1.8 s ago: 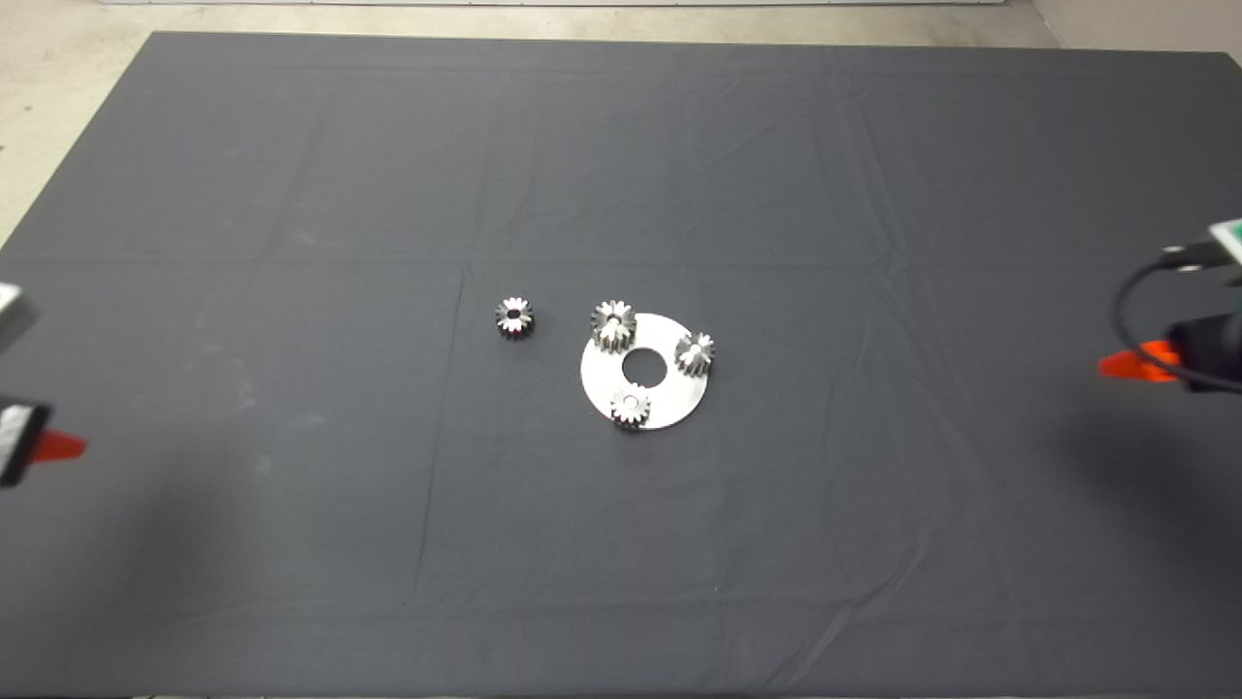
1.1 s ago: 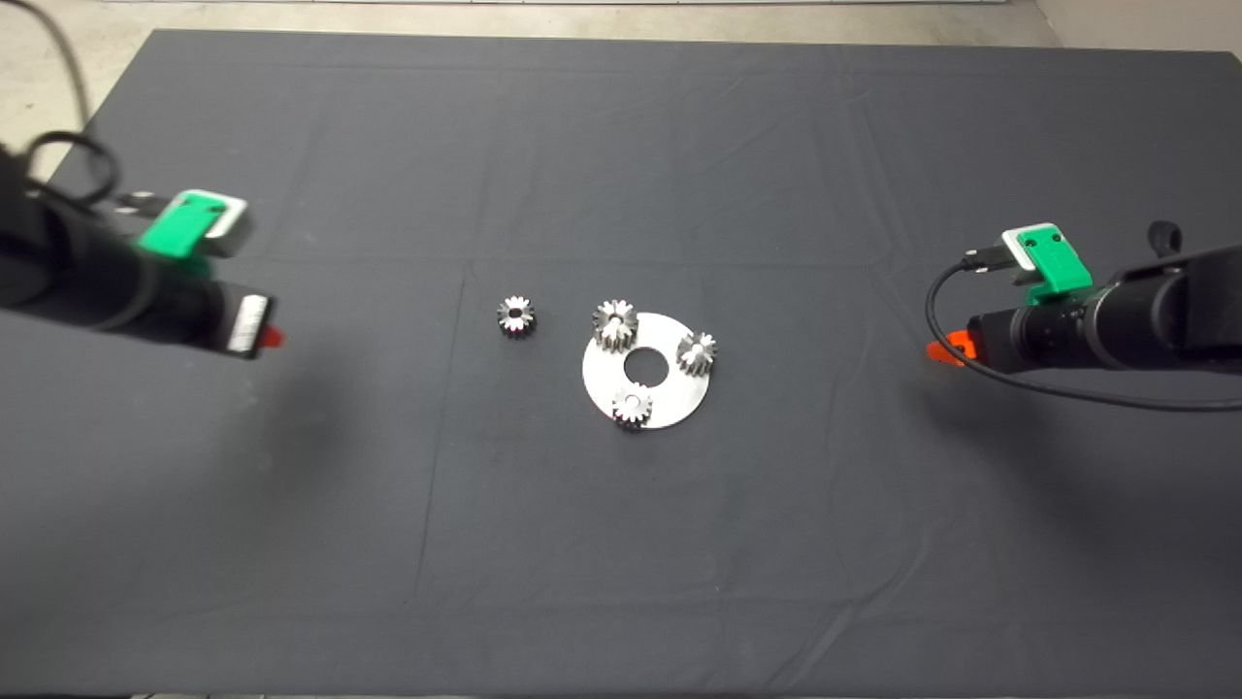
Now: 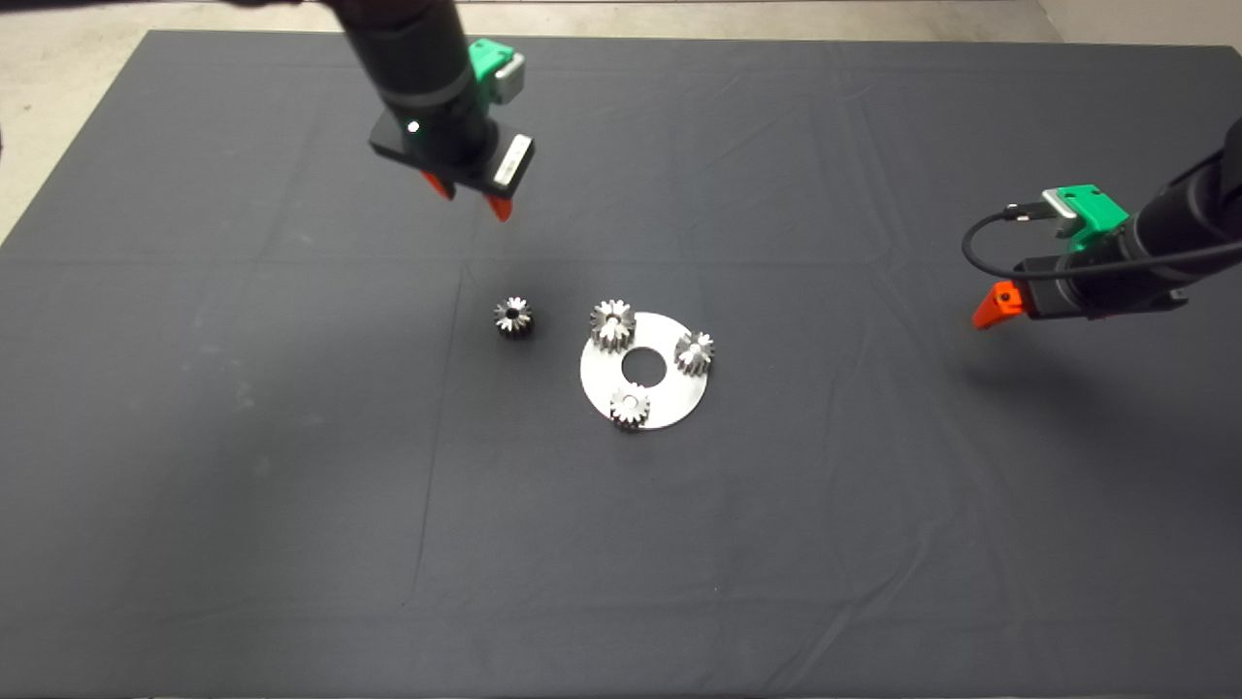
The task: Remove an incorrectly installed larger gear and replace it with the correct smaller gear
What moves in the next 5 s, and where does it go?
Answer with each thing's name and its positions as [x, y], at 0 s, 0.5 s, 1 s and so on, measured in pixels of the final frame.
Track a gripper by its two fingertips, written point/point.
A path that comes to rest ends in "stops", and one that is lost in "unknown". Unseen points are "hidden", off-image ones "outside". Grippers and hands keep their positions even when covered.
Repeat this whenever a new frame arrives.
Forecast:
robot's left gripper: [457, 199]/[498, 212] [507, 208]/[548, 221] [504, 218]/[546, 228] [547, 238]/[590, 245] [567, 224]/[606, 223] [572, 253]/[602, 252] [574, 268]/[614, 268] [576, 296]/[629, 296] [586, 295]/[648, 293] [581, 303]/[656, 302] [582, 317]/[656, 317]
robot's right gripper: [987, 322]/[1087, 316] [1039, 336]/[1145, 332] [1036, 410]/[1137, 397] [1043, 418]/[1147, 406] [1053, 438]/[1161, 431] [1060, 444]/[1170, 437] [1059, 440]/[1169, 433] [1047, 433]/[1155, 425] [1048, 414]/[1156, 407] stops

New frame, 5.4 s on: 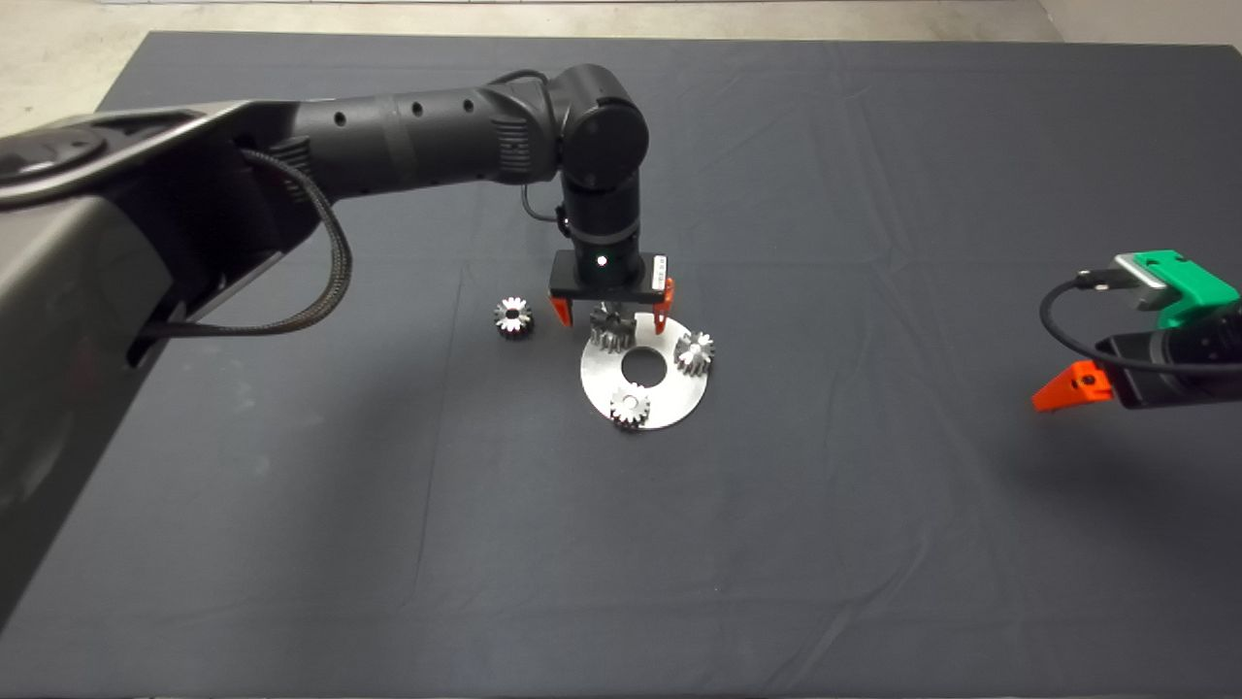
large silver gear: [613, 324] [613, 324] [613, 324] [613, 324] [613, 324] [610, 326] [606, 328] [605, 321] [610, 301] [459, 317] [355, 340]
robot's left gripper: [582, 327]/[656, 327] [582, 322]/[653, 323] [590, 323]/[651, 325] [595, 323]/[645, 325] [600, 323]/[638, 325] [599, 324]/[634, 326] [595, 323]/[626, 326] [597, 321]/[626, 324] [601, 286]/[632, 291] [471, 308]/[505, 311] [319, 371]/[355, 370]
robot's right gripper: [1049, 405]/[1158, 399] [1048, 405]/[1157, 398] [1047, 408]/[1155, 400] [1045, 406]/[1153, 398] [1038, 405]/[1144, 396] [1029, 399]/[1134, 390] [1021, 395]/[1125, 385] [1014, 393]/[1118, 384] [1004, 387]/[1106, 378] [1007, 372]/[1111, 362] [1010, 381]/[1114, 368]

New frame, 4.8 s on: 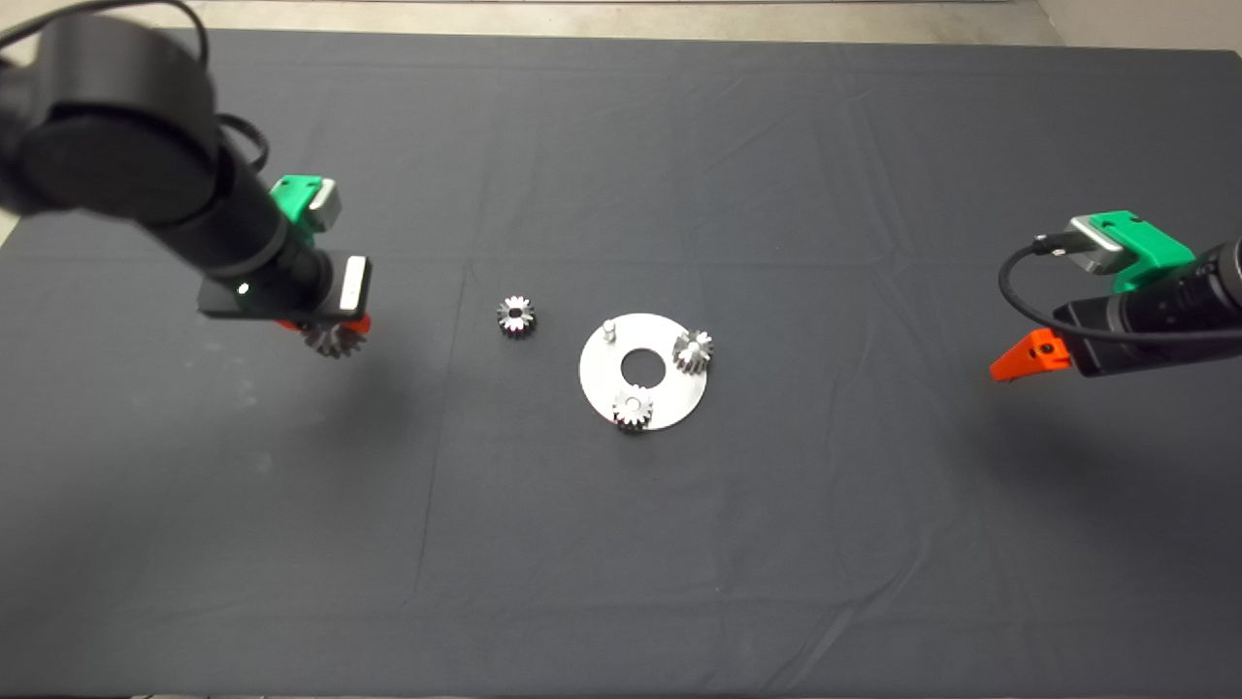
large silver gear: [334, 334] [387, 349] [441, 365] [453, 408] stops
robot's left gripper: [320, 326]/[357, 326] [385, 375]/[418, 375] [431, 359]/[463, 359] [439, 403]/[475, 404] [444, 402]/[491, 403] [441, 401]/[501, 404] [424, 393]/[497, 399] [453, 372]/[534, 382] [461, 322]/[533, 337] [477, 318]/[547, 334] [482, 317]/[553, 332]
robot's right gripper: [1007, 375]/[1111, 362] [1008, 383]/[1112, 369] [1007, 392]/[1111, 376] [1005, 394]/[1108, 377] [1004, 394]/[1108, 377] [1000, 393]/[1103, 377] [992, 392]/[1094, 376] [988, 392]/[1090, 375] [988, 394]/[1090, 376] stops

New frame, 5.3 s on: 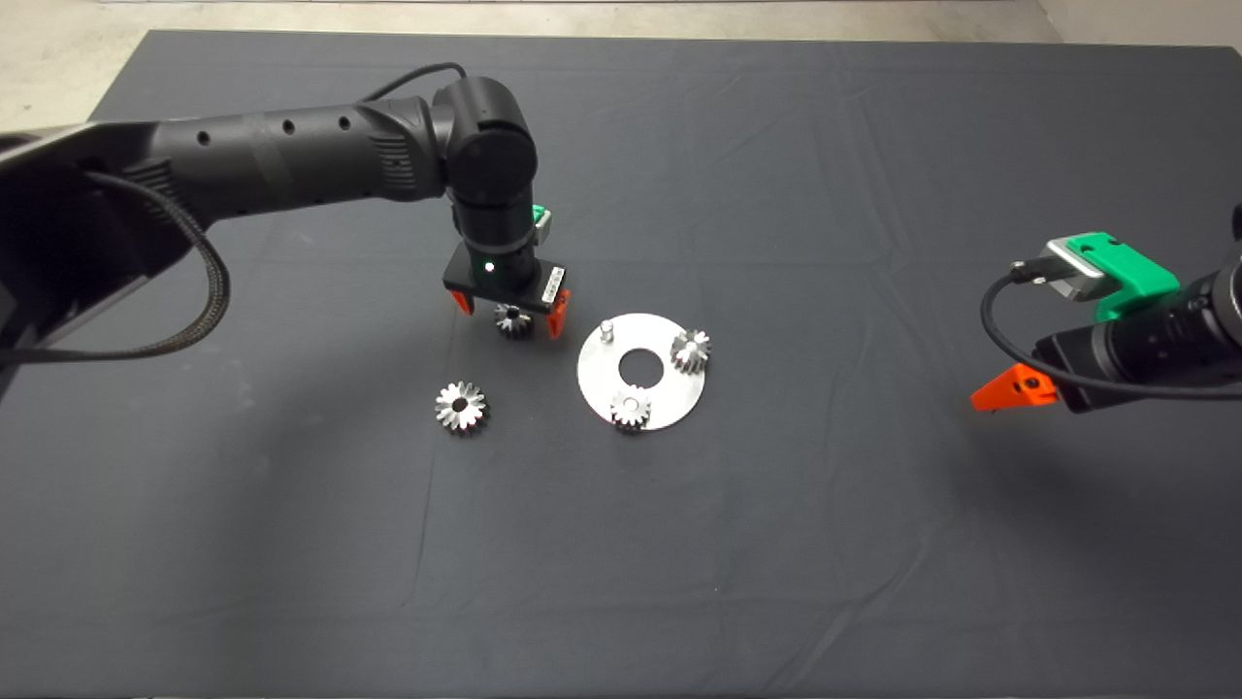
small silver gear: [514, 318] [514, 318] [514, 318] [514, 318] [514, 318] [514, 318] [514, 318] [514, 318] [513, 318] [510, 320] [529, 291]
robot's left gripper: [482, 316]/[553, 331] [483, 307]/[551, 321] [488, 308]/[546, 319] [491, 308]/[543, 318] [495, 309]/[538, 318] [500, 310]/[534, 317] [503, 310]/[530, 316] [504, 310]/[528, 316] [506, 311]/[526, 315] [508, 315]/[523, 318] [520, 299]/[535, 302]

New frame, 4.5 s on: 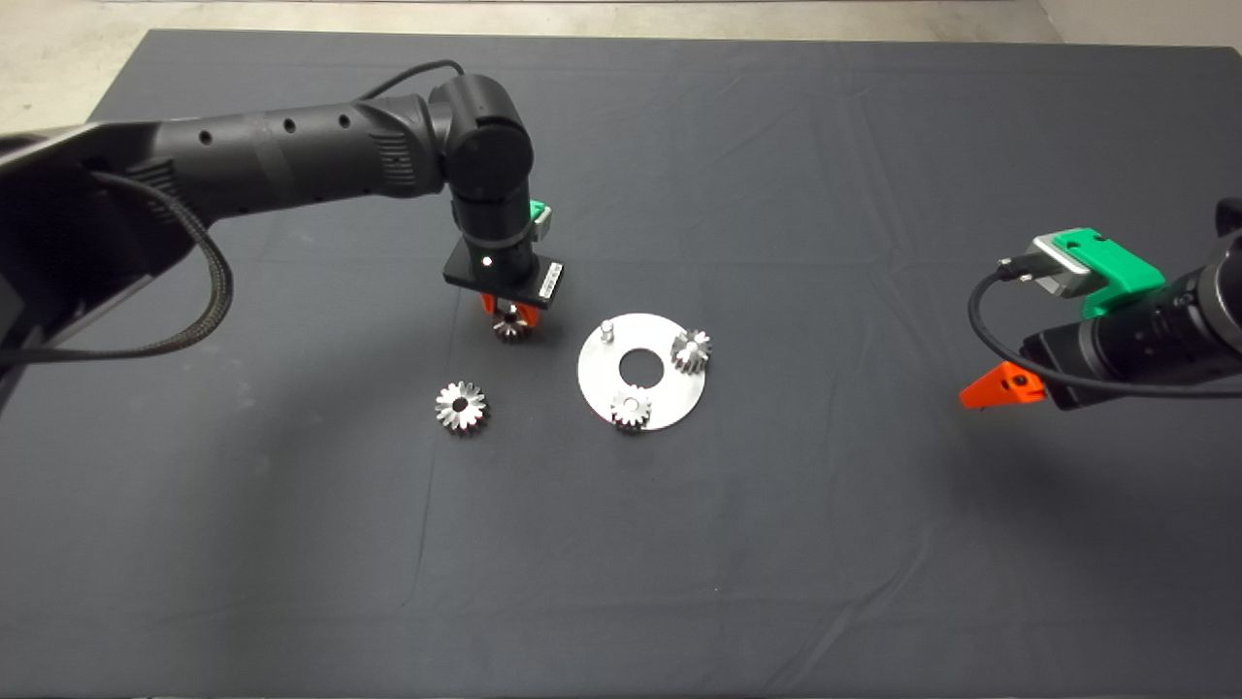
small silver gear: [510, 320] [530, 289] [563, 295] [588, 297] [591, 294] [599, 293] [596, 291] [597, 302] [598, 313] stops
robot's left gripper: [509, 316]/[524, 319] [523, 292]/[538, 296] [561, 289]/[577, 293] [587, 294]/[602, 298] [587, 290]/[602, 294] [598, 289]/[614, 294] [595, 288]/[610, 292] [595, 303]/[610, 307] [596, 305]/[610, 309] [598, 308]/[613, 312] [607, 308]/[622, 312]
robot's right gripper: [977, 400]/[1076, 378] [970, 399]/[1069, 377] [955, 396]/[1053, 373] [941, 392]/[1038, 369] [941, 392]/[1037, 369] [941, 392]/[1038, 369] [941, 392]/[1038, 369] [941, 392]/[1038, 369] [941, 392]/[1038, 369] [941, 391]/[1038, 368] [943, 380]/[1041, 358]

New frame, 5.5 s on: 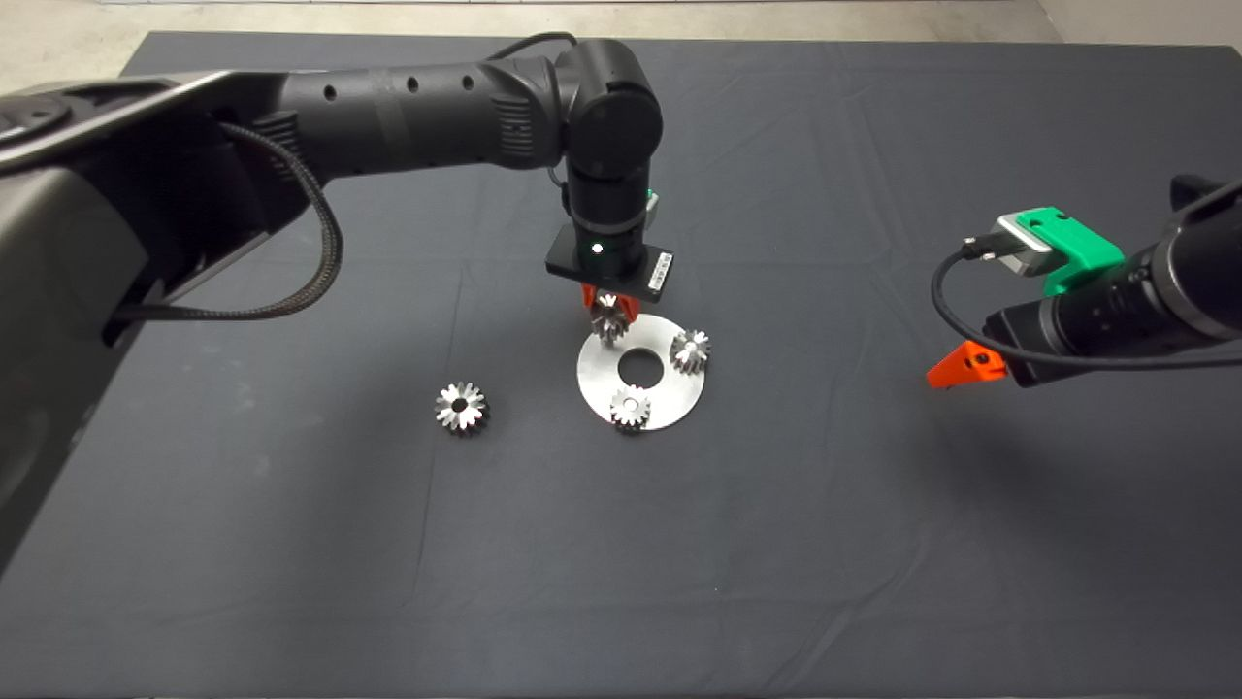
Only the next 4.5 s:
small silver gear: [609, 318] [609, 319] [609, 320] [608, 323] [602, 340] [609, 296] [613, 290] [612, 315] stops
robot's left gripper: [608, 312]/[623, 316] [606, 315]/[621, 319] [604, 321]/[619, 325] [602, 320]/[617, 324] [597, 333]/[611, 338] [603, 278]/[619, 283] [612, 286]/[628, 291] [608, 315]/[624, 319] [606, 306]/[621, 310] [605, 303]/[620, 307]

